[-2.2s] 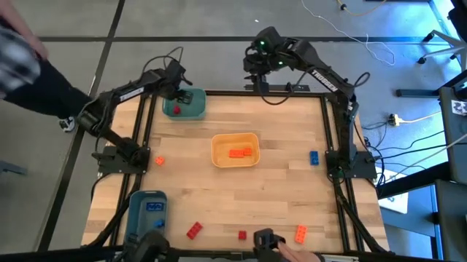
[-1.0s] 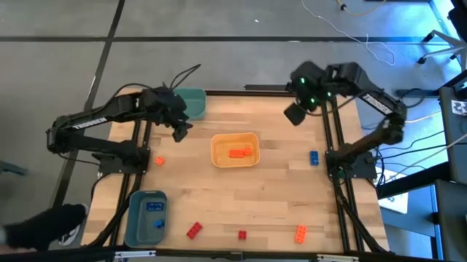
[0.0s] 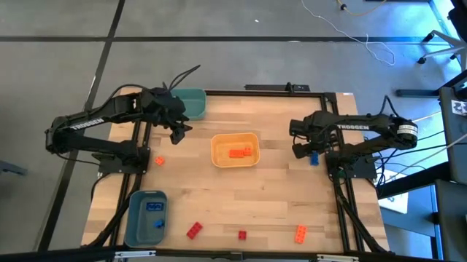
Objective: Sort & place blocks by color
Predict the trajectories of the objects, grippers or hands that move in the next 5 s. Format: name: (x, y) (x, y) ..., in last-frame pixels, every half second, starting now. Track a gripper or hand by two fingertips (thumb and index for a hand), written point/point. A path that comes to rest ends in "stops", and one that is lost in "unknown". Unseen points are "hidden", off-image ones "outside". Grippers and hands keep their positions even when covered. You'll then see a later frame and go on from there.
blue rectangular block: (314, 158) (314, 158) (314, 158) (314, 158) (315, 157) (313, 157) (299, 156) (282, 156) stops
robot's right gripper: (311, 156)/(318, 154) (311, 158)/(318, 155) (310, 158)/(317, 155) (312, 159)/(319, 157) (312, 159)/(319, 156) (312, 159)/(318, 157) (295, 158)/(300, 156) (281, 156)/(286, 154) (282, 151)/(285, 150) (286, 133)/(288, 132) (290, 137)/(293, 134)

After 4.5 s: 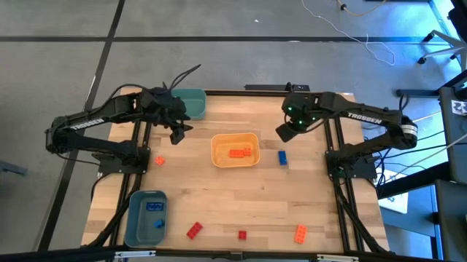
blue rectangular block: (282, 158) (282, 158) (282, 158) (282, 158) (282, 158) (282, 158) (283, 158) (285, 156) (275, 145) (256, 130) hidden
hand on the left: outside outside outside outside outside (60, 188)/(64, 196) (63, 114)/(70, 119) (43, 42)/(53, 46) outside outside outside
robot's left gripper: (191, 120)/(193, 128) (192, 120)/(194, 128) (192, 120)/(194, 128) (192, 119)/(194, 128) (192, 119)/(194, 128) (192, 120)/(194, 128) (192, 120)/(194, 128) (192, 120)/(194, 128) (192, 120)/(194, 128) (203, 115)/(203, 125) (224, 113)/(224, 121)
robot's right gripper: (286, 133)/(288, 132) (290, 137)/(293, 134) (287, 134)/(294, 128) (281, 145)/(291, 141) (279, 157)/(289, 152) (276, 162)/(285, 158) (280, 161)/(286, 158) (281, 160)/(286, 157) (281, 156)/(286, 153) (255, 136)/(258, 131) (251, 125)/(253, 118)

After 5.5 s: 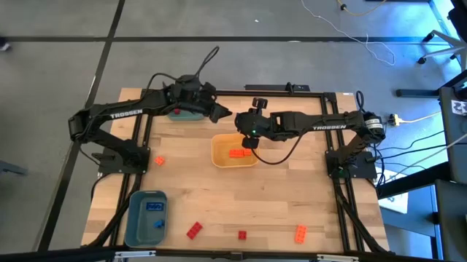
blue rectangular block: hidden hidden hidden hidden hidden hidden (222, 124) (187, 150) (153, 177) (146, 203) (142, 214)
robot's left gripper: (229, 110)/(232, 113) (231, 109)/(235, 113) (238, 116)/(241, 120) (241, 117)/(244, 121) (242, 117)/(243, 119) (241, 119)/(242, 121) (226, 115)/(227, 117) (188, 137)/(189, 140) (152, 176)/(153, 180) (145, 208)/(146, 211) (143, 213)/(144, 216)
robot's right gripper: (242, 121)/(244, 113) (242, 122)/(243, 115) (242, 123)/(244, 115) (240, 123)/(241, 116) (240, 122)/(242, 115) (239, 124)/(242, 114) (243, 123)/(246, 112) (247, 118)/(251, 107) stops

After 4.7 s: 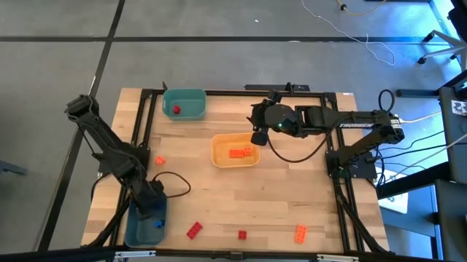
blue rectangular block: (143, 213) (142, 214) (142, 217) (143, 229) stops
robot's left gripper: (143, 211)/(144, 214) (142, 213)/(143, 216) (141, 212)/(144, 218) (148, 206)/(151, 212) (148, 165)/(155, 169) (155, 157)/(163, 160) (157, 158)/(164, 160) (161, 159)/(169, 159) (159, 160)/(166, 160) (157, 160)/(165, 160) (162, 163)/(169, 163)

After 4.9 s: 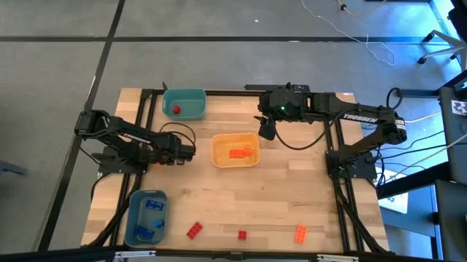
small orange block: (159, 160) (179, 160) (188, 161) hidden hidden hidden hidden (190, 161) (193, 162) (196, 164) (198, 165)
robot's left gripper: (158, 162)/(166, 163) (183, 161)/(190, 162) (184, 152)/(188, 158) (183, 158)/(183, 165) (185, 155)/(185, 162) (184, 156)/(185, 163) (182, 156)/(182, 163) (187, 155)/(186, 162) (191, 156)/(190, 163) (197, 158)/(196, 165) (197, 162)/(197, 167)

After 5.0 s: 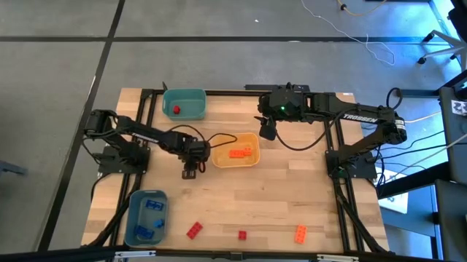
small orange block: (198, 165) (207, 153) (215, 140) (223, 145) (230, 149) (229, 151) stops
robot's left gripper: (197, 162)/(197, 167) (199, 154)/(199, 160) (214, 139)/(215, 145) (226, 145)/(227, 151) (227, 149)/(227, 154) (227, 148)/(227, 155) (233, 137)/(234, 144) (226, 132)/(227, 139) (204, 143)/(207, 151) (179, 197)/(186, 204) (176, 215)/(182, 222)
robot's right gripper: (255, 117)/(258, 106) (256, 117)/(259, 107) (259, 130)/(260, 119) (259, 130)/(260, 119) (259, 130)/(260, 119) (259, 130)/(260, 119) (261, 128)/(262, 117) (293, 134)/(294, 124) (304, 140)/(305, 130) (302, 149)/(303, 139) (296, 151)/(297, 141)

